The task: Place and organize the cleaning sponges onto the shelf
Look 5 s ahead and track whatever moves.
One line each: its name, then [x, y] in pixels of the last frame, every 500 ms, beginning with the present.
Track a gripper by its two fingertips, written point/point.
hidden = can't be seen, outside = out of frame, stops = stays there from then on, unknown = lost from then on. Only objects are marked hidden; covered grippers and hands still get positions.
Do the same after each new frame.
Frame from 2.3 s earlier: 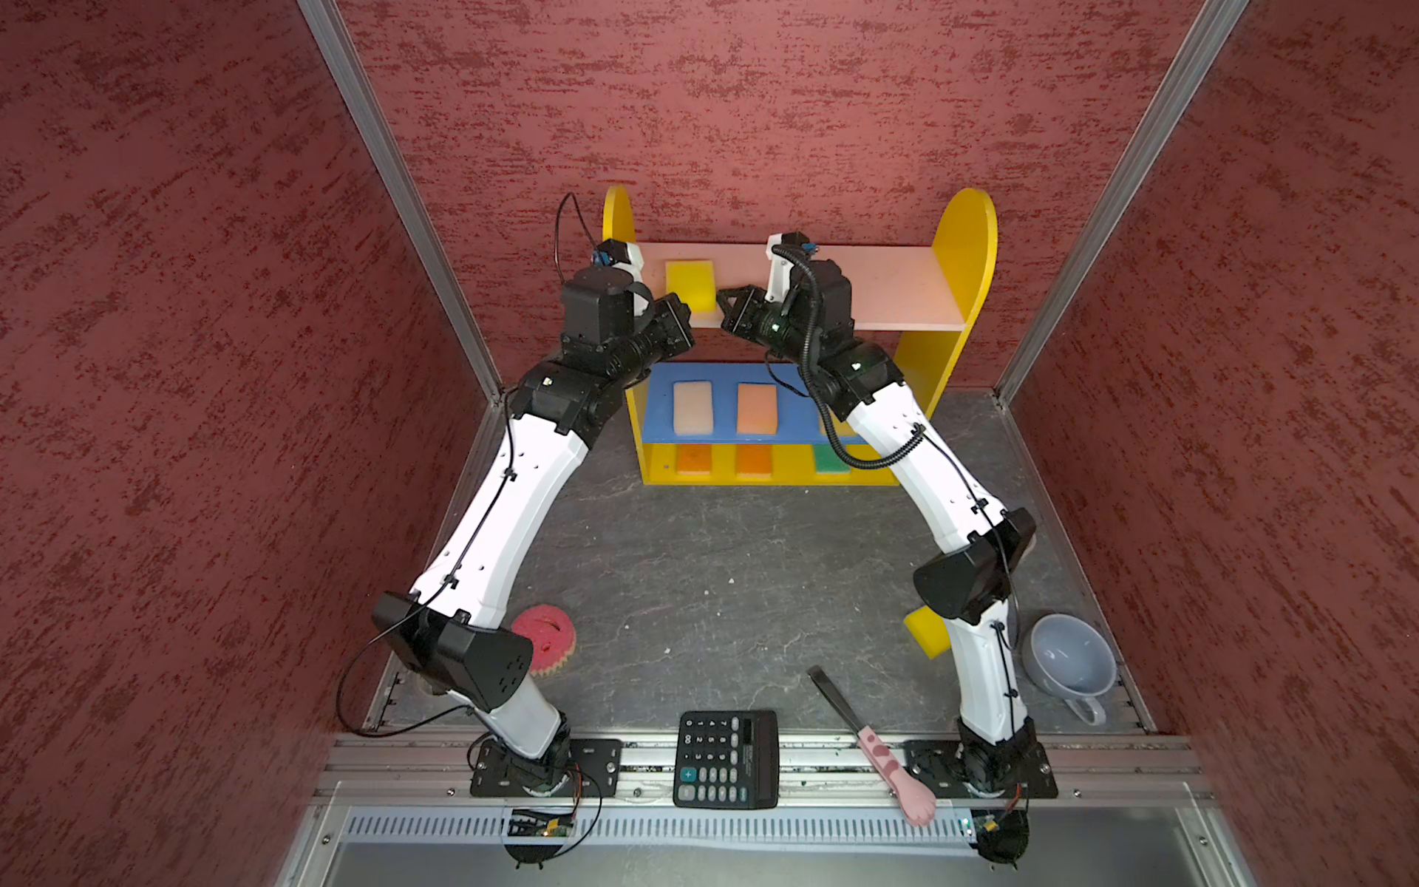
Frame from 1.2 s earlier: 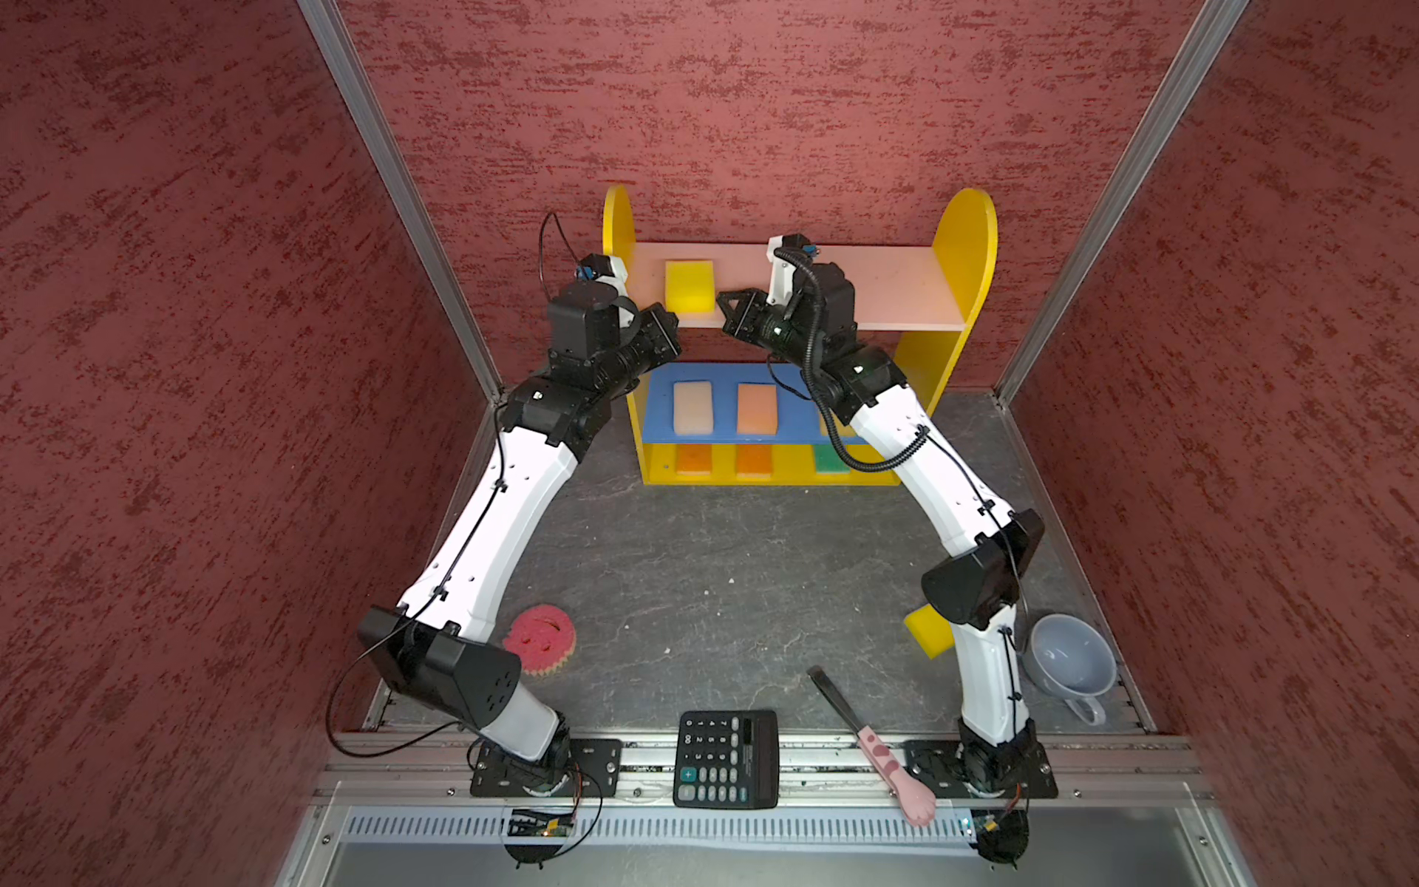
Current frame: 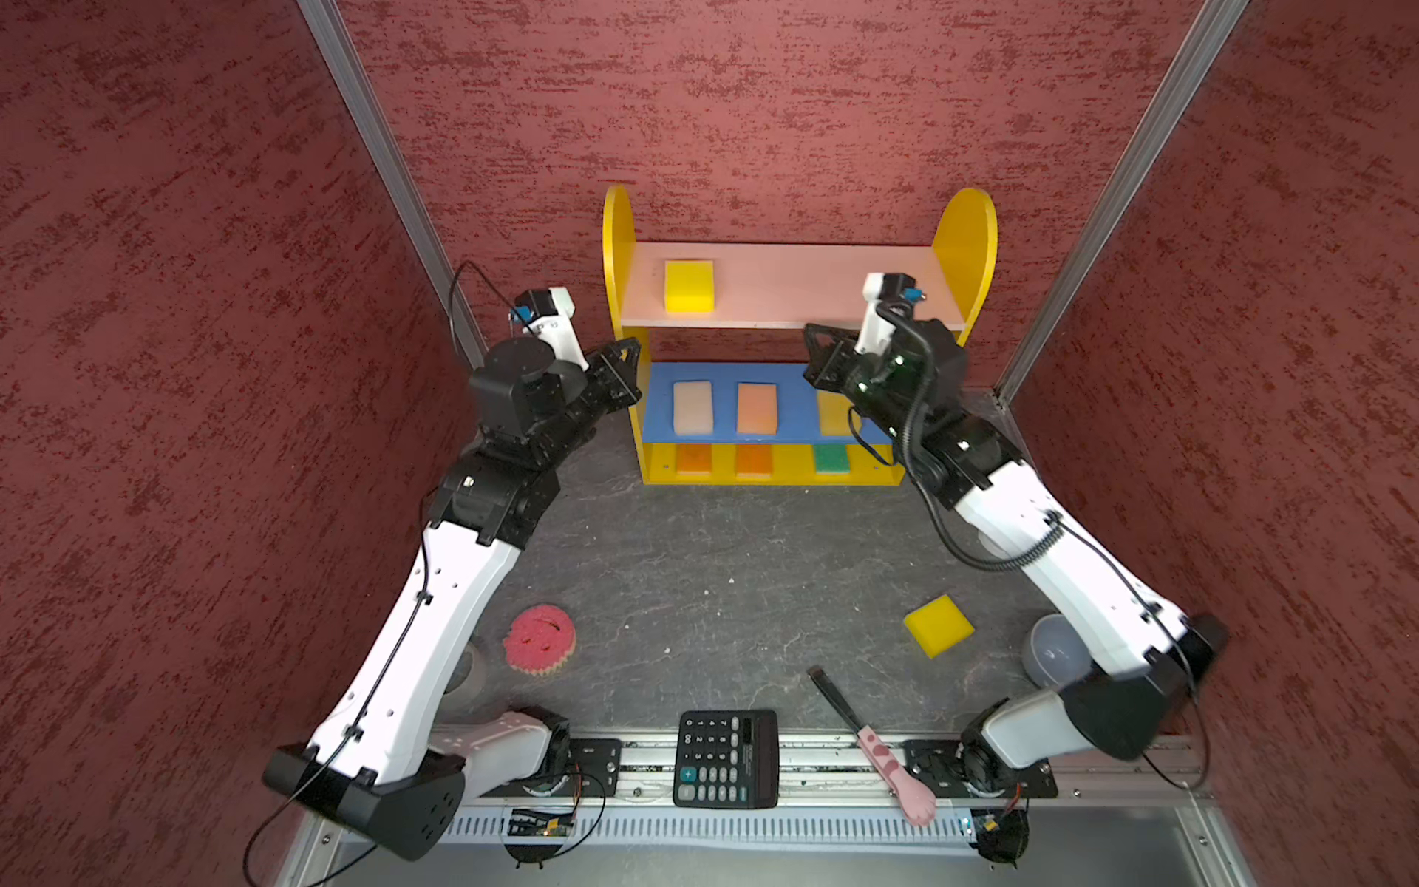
yellow rectangular sponge: [938, 625] [938, 625] [938, 625] [901, 617] [821, 599] [789, 598] [789, 597] [789, 597] [789, 597] [787, 597] [768, 572]
robot's left gripper: [637, 343]/[638, 343] [650, 472]/[661, 469] [673, 488]/[723, 474] [701, 487]/[736, 479] [709, 495]/[741, 487] [712, 496]/[746, 487] [719, 501]/[753, 493] [733, 497]/[767, 488] [729, 505]/[764, 497] [721, 516]/[757, 507] [719, 520]/[755, 510]
robot's right gripper: [808, 328]/[809, 328] [880, 457]/[921, 469] [915, 551]/[962, 584] [894, 588]/[918, 608] [769, 580]/[795, 586] [828, 551]/[863, 560] [841, 592]/[873, 605] [813, 579]/[841, 591] [826, 570]/[856, 580] [802, 603]/[830, 609] [781, 579]/[782, 579]

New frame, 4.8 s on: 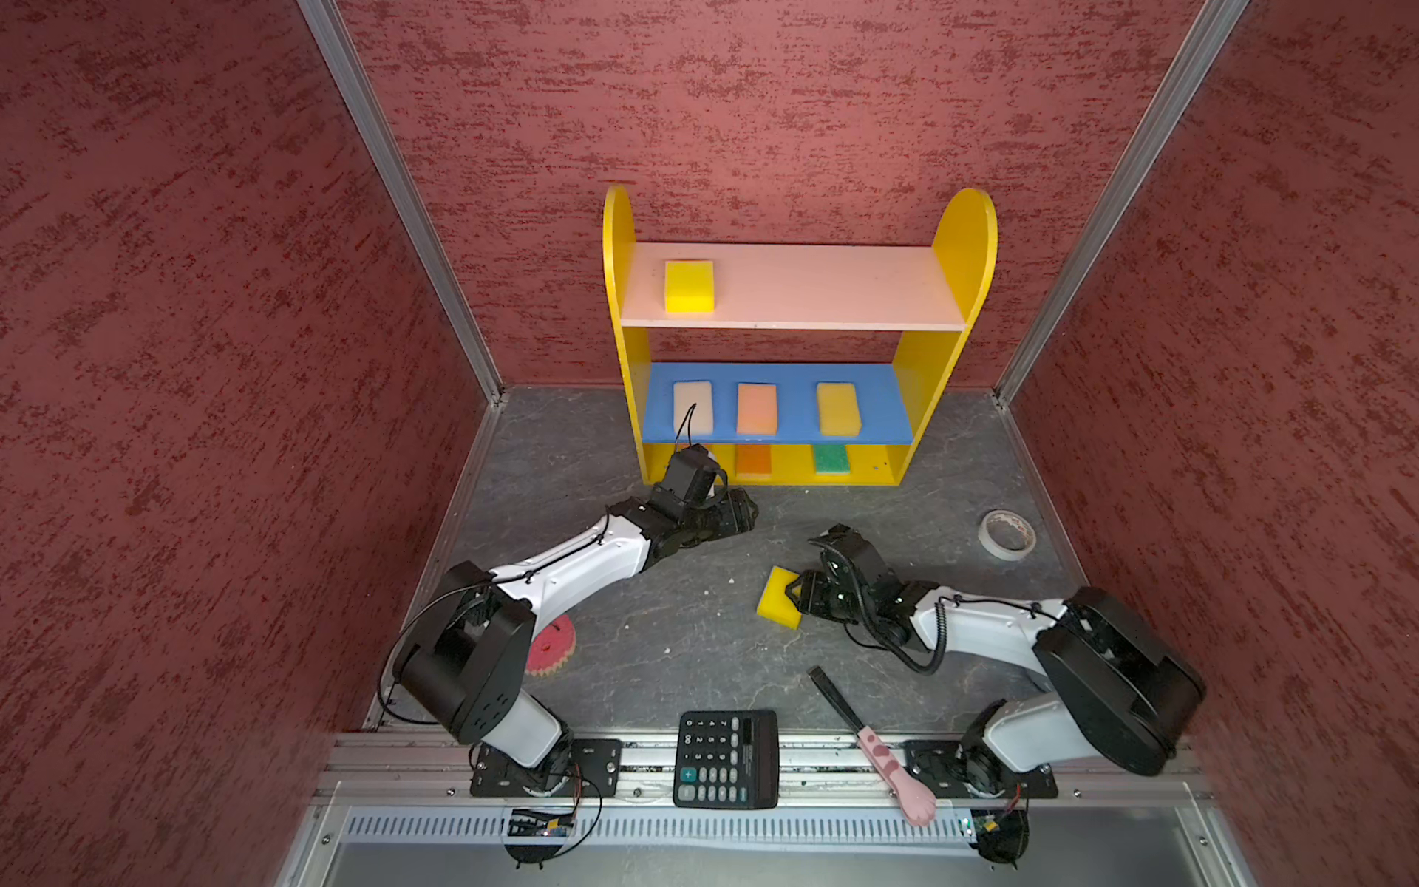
yellow rectangular sponge: [783, 597] [748, 517] [741, 419] [771, 302] stops
robot's left gripper: [720, 520]/[756, 510] [706, 503]/[743, 489] [656, 405]/[690, 395] [677, 343]/[714, 334] [721, 327]/[763, 327] [749, 322]/[790, 321] [762, 319]/[802, 317] [762, 314]/[802, 311] [754, 321]/[794, 317] [717, 312]/[760, 308] [706, 317]/[750, 312]
robot's right gripper: [786, 592]/[806, 597] [750, 511]/[750, 511] [748, 412]/[748, 412] [799, 277]/[799, 277] [802, 292]/[802, 292] [802, 288]/[802, 288] [798, 284]/[805, 283] [798, 278]/[816, 274] [796, 268]/[824, 265] [799, 299]/[799, 299] [776, 324]/[776, 324]

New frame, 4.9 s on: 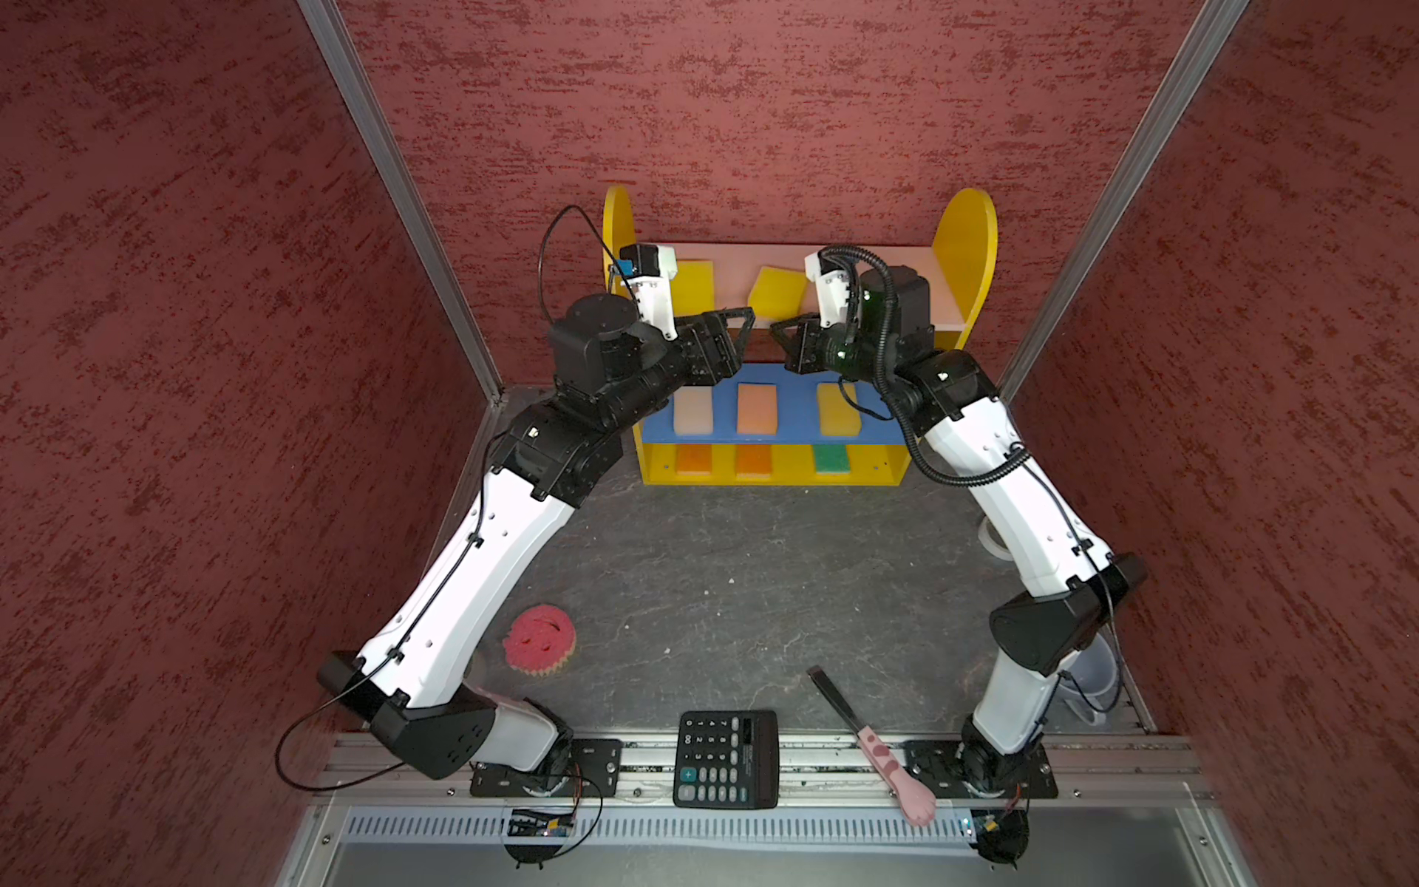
robot's left gripper: [707, 318]/[751, 313] [706, 318]/[750, 313] [707, 318]/[751, 313] [711, 318]/[755, 314] [711, 318]/[755, 313] [695, 321]/[739, 315] [686, 322]/[729, 314] [670, 329]/[715, 321] [596, 408]/[639, 391] [597, 519]/[640, 492] [560, 625]/[599, 583]
robot's right gripper: [774, 327]/[774, 327] [782, 318]/[782, 318] [789, 315]/[789, 315] [800, 310]/[800, 310] [820, 286]/[831, 286] [809, 273]/[838, 276] [792, 281]/[819, 285] [796, 279]/[827, 283] [844, 341]/[875, 346] [755, 498]/[781, 496] [744, 551]/[771, 546]

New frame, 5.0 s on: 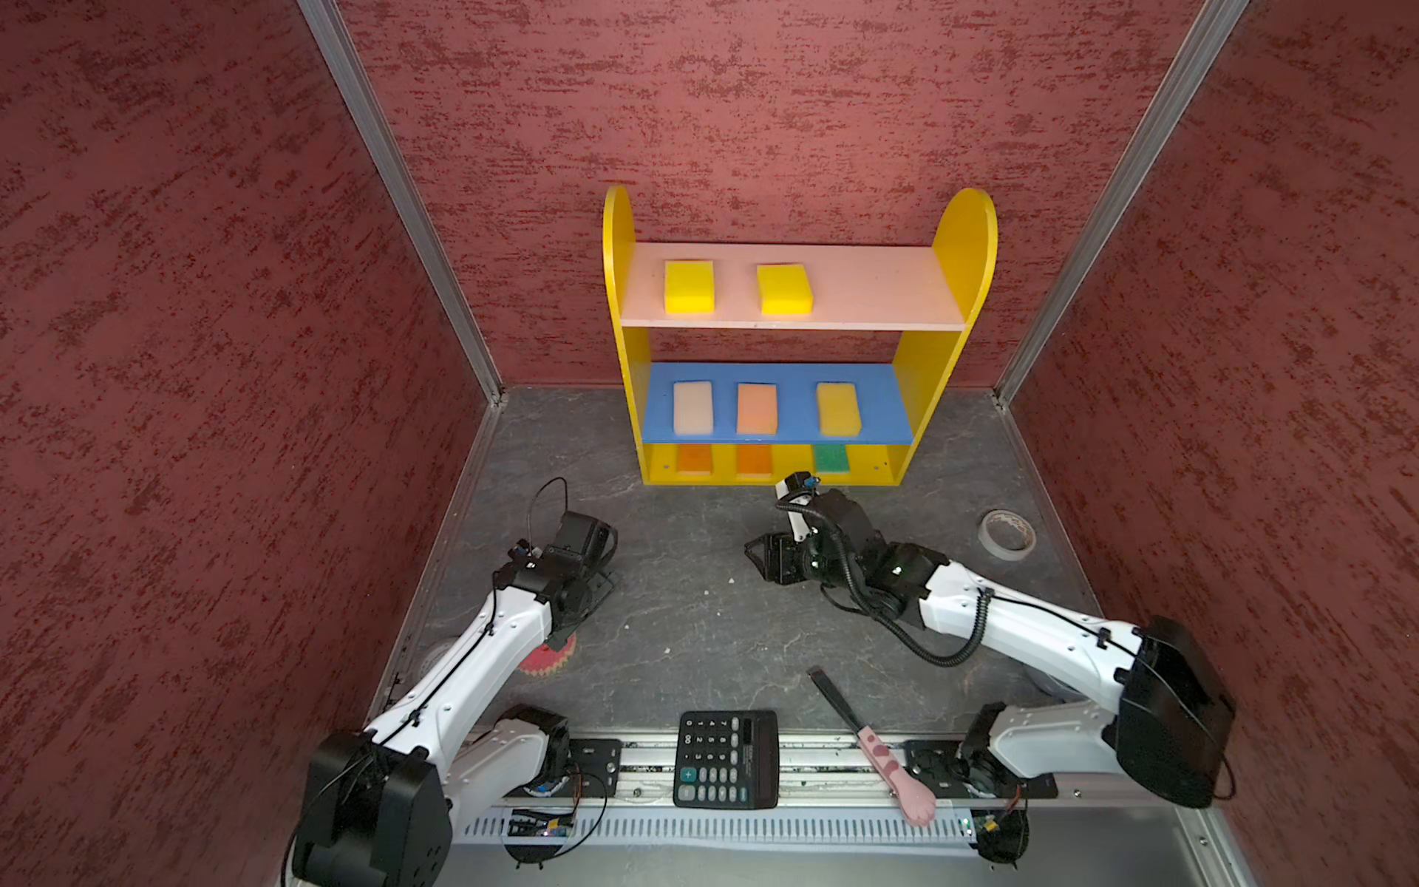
round pink smiley sponge: [541, 639] [541, 639] [620, 602] [706, 566] [716, 565] [713, 565] [719, 559] [748, 533] [780, 535] [791, 555] [788, 561]
robot's left gripper: [560, 625]/[599, 583] [550, 635]/[589, 586] [574, 621]/[618, 582] [721, 562]/[768, 538] [653, 530]/[694, 497] [630, 546]/[670, 510] [642, 533]/[681, 498] [644, 484]/[686, 454] [753, 379]/[754, 379] [796, 309]/[797, 309] [783, 308]/[784, 308]
robot's right gripper: [744, 551]/[771, 546] [731, 560]/[757, 554] [737, 543]/[760, 540] [769, 513]/[795, 512] [756, 548]/[781, 548] [722, 556]/[744, 555] [735, 553]/[738, 553] [772, 511]/[773, 511] [811, 529]/[812, 529] [816, 547]/[816, 547] [811, 553]/[811, 553]

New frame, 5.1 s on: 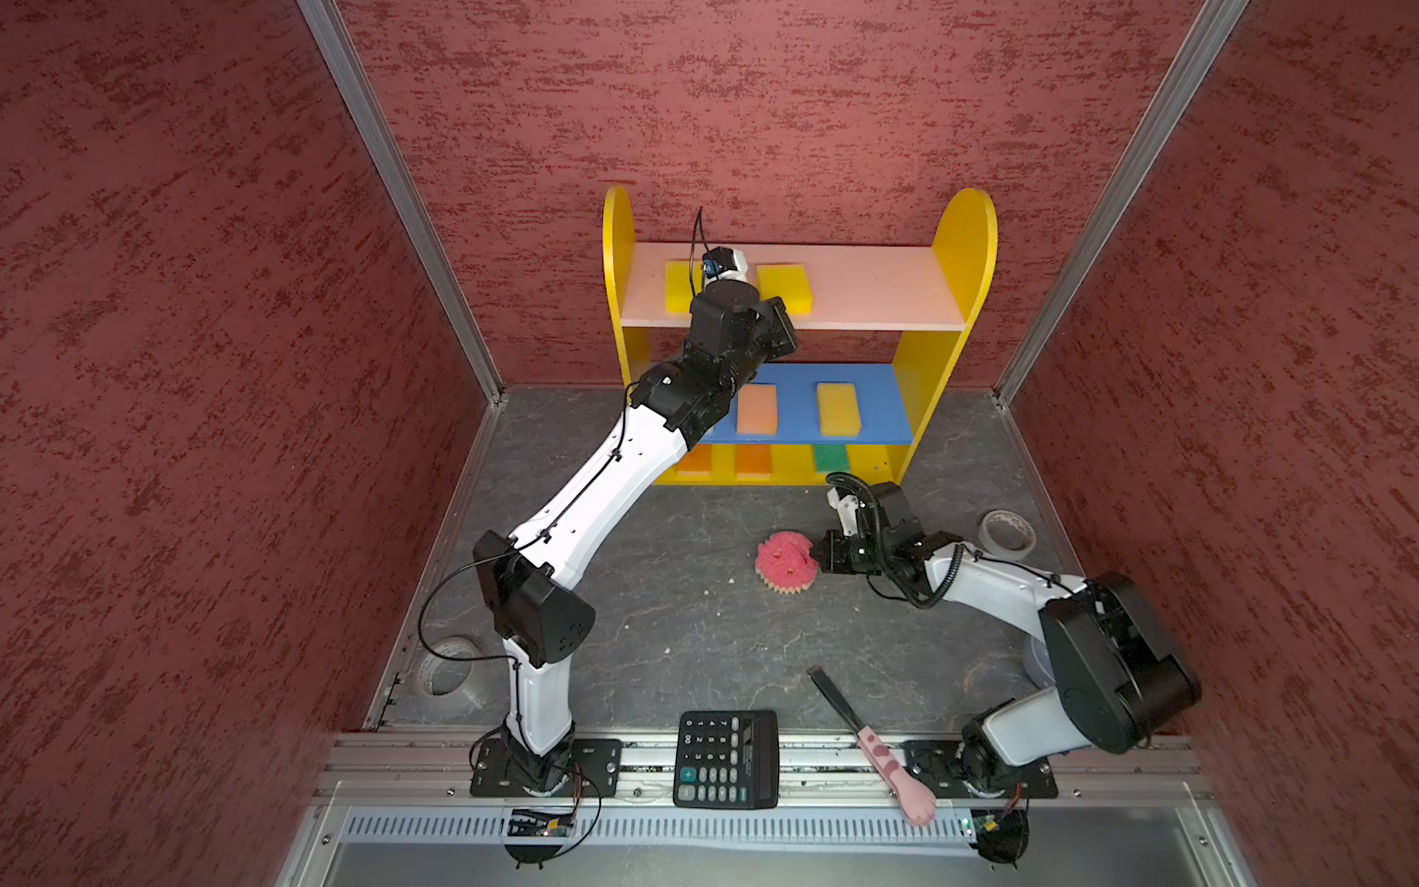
round pink smiley sponge: [787, 561] [785, 559] [785, 559] [786, 559] [787, 559] [787, 559] [787, 559] [789, 559] [795, 559] [814, 503] [850, 377]
robot's left gripper: [781, 307]/[782, 306] [776, 305]/[777, 305] [768, 302]/[769, 302] [763, 295]/[764, 295] [773, 299]/[774, 298] [787, 303]/[788, 302] [795, 306]/[796, 306] [799, 302]/[800, 301] [797, 306]/[798, 306] [683, 320]/[685, 319] [541, 452]/[547, 450]
robot's right gripper: [810, 553]/[811, 553] [810, 550]/[810, 550] [811, 552]/[811, 552] [812, 551]/[812, 551] [813, 551]/[813, 551] [813, 552]/[813, 552] [813, 552]/[813, 552] [813, 551]/[813, 551] [816, 551]/[816, 551] [838, 505]/[838, 505] [884, 382]/[884, 382]

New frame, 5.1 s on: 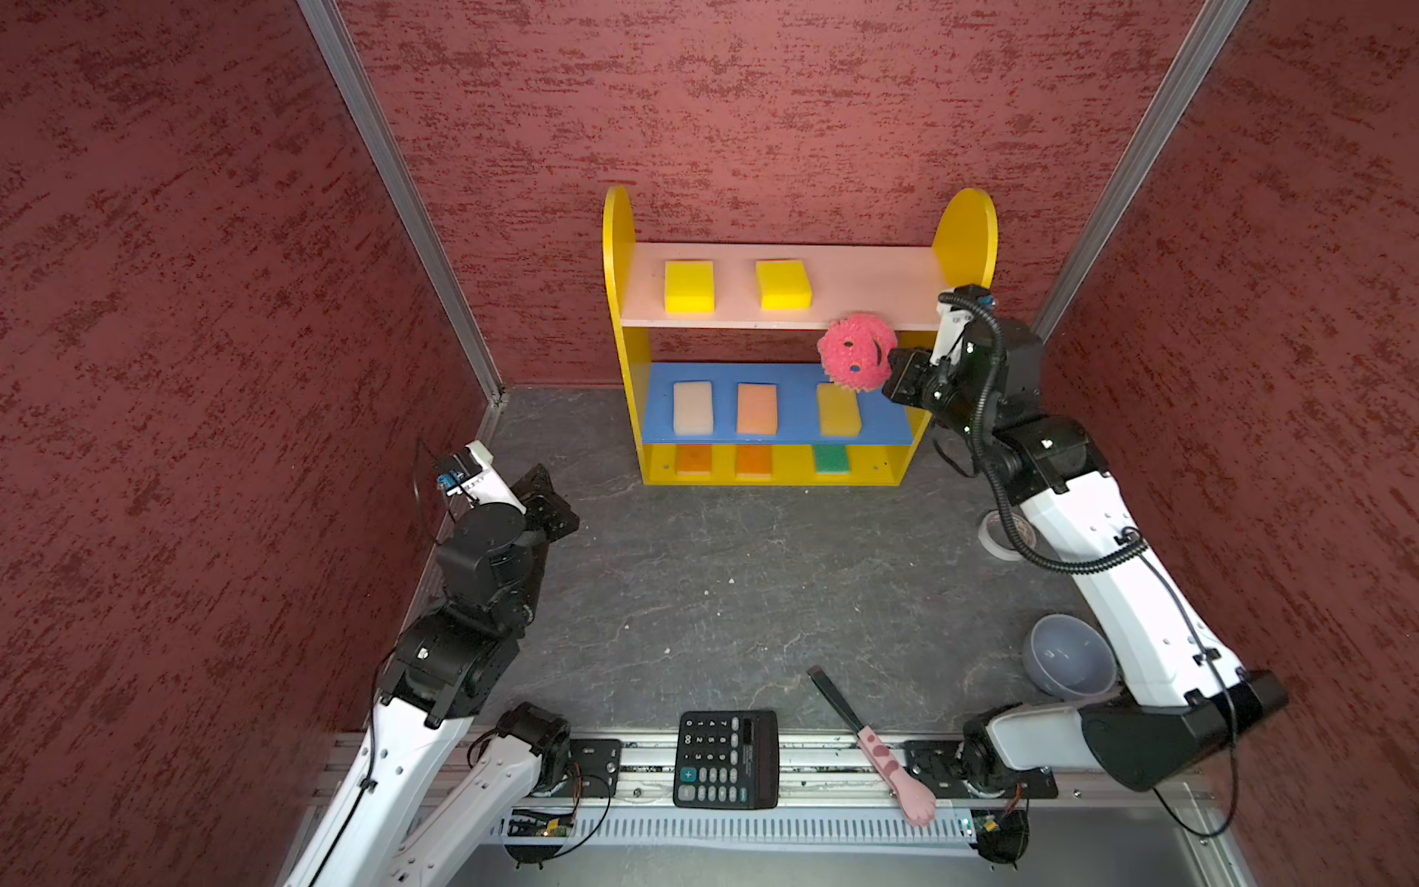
round pink smiley sponge: [858, 350] [876, 246] [884, 271] [879, 273] [875, 275] [873, 275] [873, 280] [874, 284] [874, 284] hidden hidden
robot's left gripper: [540, 470]/[546, 467] [548, 504]/[552, 500] [560, 496]/[563, 492] [565, 495]/[570, 490] [566, 496]/[571, 489] [578, 492]/[584, 486] [585, 487]/[591, 481] [591, 483]/[597, 476] stops
robot's right gripper: [893, 354]/[893, 354] [916, 250]/[916, 250] [914, 274]/[914, 274] [910, 276]/[910, 276] [902, 281]/[909, 285] [901, 281]/[923, 292] [897, 276]/[921, 289] [895, 274]/[920, 287] [882, 281]/[908, 292] [811, 292]/[838, 297] [795, 290]/[824, 295]

